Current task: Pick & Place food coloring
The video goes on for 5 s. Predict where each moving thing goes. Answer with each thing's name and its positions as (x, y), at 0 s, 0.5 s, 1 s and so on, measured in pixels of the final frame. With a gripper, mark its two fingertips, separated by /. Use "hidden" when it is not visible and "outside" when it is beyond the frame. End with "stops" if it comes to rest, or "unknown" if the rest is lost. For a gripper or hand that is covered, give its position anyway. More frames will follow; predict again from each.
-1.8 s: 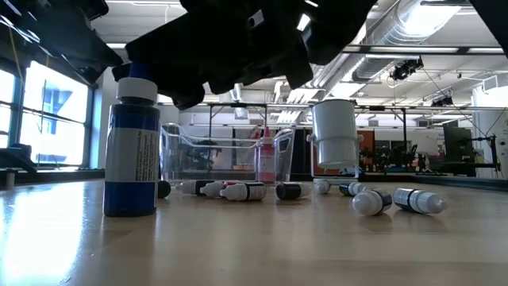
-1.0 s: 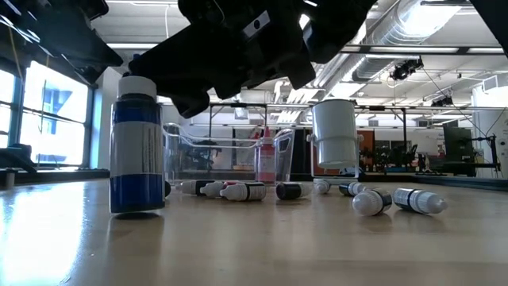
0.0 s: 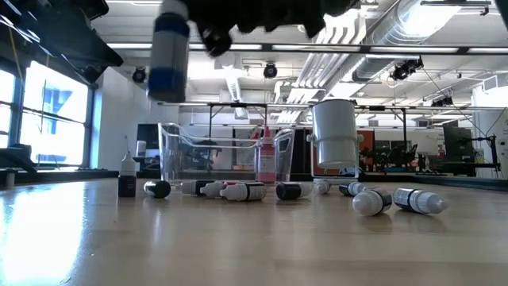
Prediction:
large blue food coloring bottle: (170, 46) (244, 84) (274, 133) (273, 145) (271, 155) stops
robot's left gripper: (120, 60)/(120, 60) (120, 61)/(120, 61) (121, 61)/(121, 61) (121, 62)/(121, 62) (121, 62)/(121, 62) (121, 62)/(121, 62) (121, 62)/(121, 62) (125, 27)/(125, 26) outside outside outside
robot's right gripper: outside (241, 50)/(242, 51) (272, 103)/(273, 104) (272, 115)/(273, 116) (270, 130)/(272, 130) (268, 129)/(271, 130) (265, 87)/(269, 89) (252, 19)/(252, 25) (249, 27)/(250, 32) (250, 37)/(250, 42) (250, 39)/(250, 43)

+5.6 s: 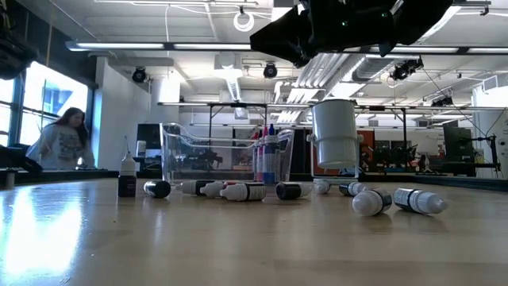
large purple food coloring bottle: hidden hidden hidden hidden hidden hidden (172, 62) (198, 90) (229, 129) (244, 156) (243, 156)
robot's left gripper: outside outside outside outside outside outside (111, 10)/(108, 8) (199, 55)/(199, 54) (227, 120)/(228, 120) (241, 136)/(242, 135) (238, 137)/(242, 136)
robot's right gripper: (250, 39)/(251, 43) (250, 39)/(250, 43) (250, 38)/(250, 43) (250, 38)/(250, 43) (250, 38)/(250, 43) (250, 38)/(250, 43) (250, 34)/(251, 39) (295, 23)/(298, 26) (298, 36)/(301, 39) stops

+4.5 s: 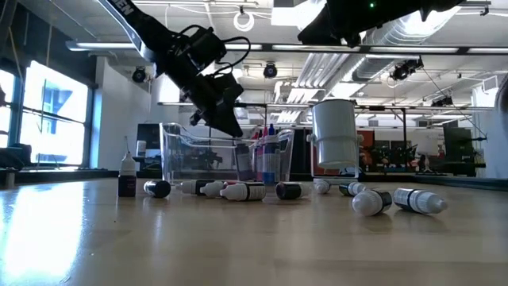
small dark purple dropper bottle: (127, 176) (127, 176) (127, 176) (127, 176) (127, 176) (128, 176) (131, 176) (135, 176) (150, 163) (180, 132) (205, 113)
small black dropper bottle: (157, 189) (157, 189) (157, 189) (157, 189) (157, 189) (157, 189) (157, 189) (158, 189) (164, 189) (178, 189) (189, 188)
robot's left gripper: (241, 136)/(242, 135) (238, 137)/(242, 136) (241, 126)/(246, 125) (218, 65)/(218, 60) (130, 95)/(122, 87) (131, 140)/(126, 138) (129, 177)/(123, 178) (135, 176)/(130, 177) (143, 172)/(139, 173) (151, 166)/(149, 166) (210, 91)/(211, 92)
robot's right gripper: (298, 38)/(301, 40) (297, 36)/(300, 39) (296, 35)/(299, 38) (288, 25)/(286, 30) (256, 16)/(253, 21) (253, 24)/(252, 28) (252, 21)/(251, 25) (251, 17)/(250, 20) stops

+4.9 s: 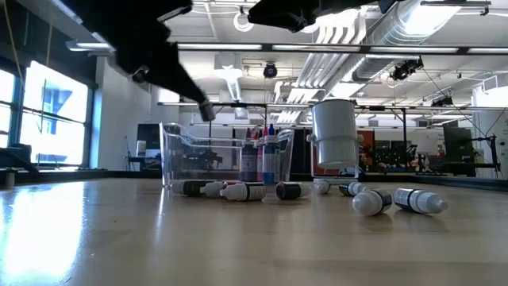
small dark purple dropper bottle: (205, 107) (205, 135) (205, 163) (220, 167) stops
robot's left gripper: (205, 97)/(205, 98) (209, 120)/(211, 120) (207, 160)/(210, 160) (222, 159)/(226, 159) (216, 119)/(219, 118) (155, 61)/(158, 59) (135, 70)/(136, 67) (148, 60)/(148, 55) stops
robot's right gripper: (250, 13)/(249, 17) (252, 25)/(252, 27) (262, 44)/(264, 44) (262, 44)/(264, 44) (263, 48)/(264, 48) (299, 63)/(290, 66) (312, 136)/(299, 137) (305, 198)/(295, 195) (296, 193)/(286, 190) (299, 149)/(292, 146) (324, 179)/(313, 176)

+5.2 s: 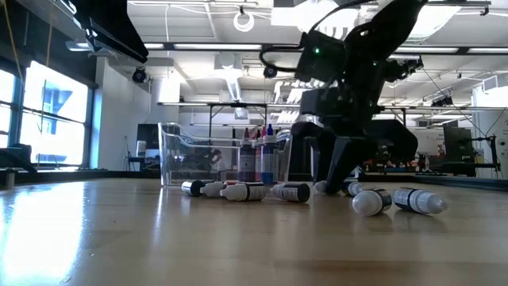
small white-capped dropper bottle: (325, 188) (325, 188) (243, 104) (220, 111) (213, 147) (218, 153) (227, 162) (242, 180) stops
robot's right gripper: (327, 192)/(316, 189) (320, 195)/(313, 193) (232, 115)/(231, 114) (210, 106)/(213, 106) (204, 139)/(207, 138) (214, 149)/(216, 148) (217, 150)/(219, 148) (218, 144)/(222, 140) (260, 124)/(251, 127) (280, 166)/(280, 170) (286, 191)/(286, 195)

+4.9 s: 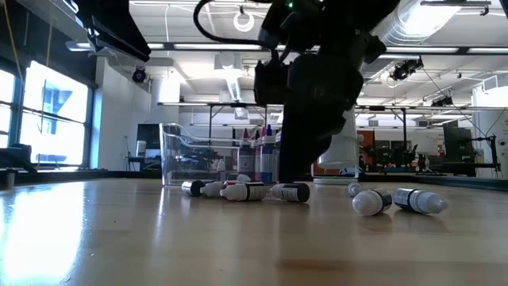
small dark red dropper bottle: (291, 192) (288, 191) (260, 161) (231, 131) (248, 169) hidden hidden hidden hidden hidden hidden
small white-labelled dropper bottle: (244, 191) (242, 191) (241, 191) (240, 191) (240, 191) (240, 191) (240, 191) (240, 191) (239, 192) (217, 172) (221, 110)
robot's right gripper: (282, 180)/(282, 184) (282, 203)/(280, 204) (231, 121)/(232, 121) (223, 129)/(224, 129) (242, 163)/(244, 162) (232, 135)/(234, 133) (259, 125)/(248, 127) (256, 169)/(244, 166) (248, 197)/(237, 195) (224, 173)/(220, 173) (219, 112)/(222, 110)

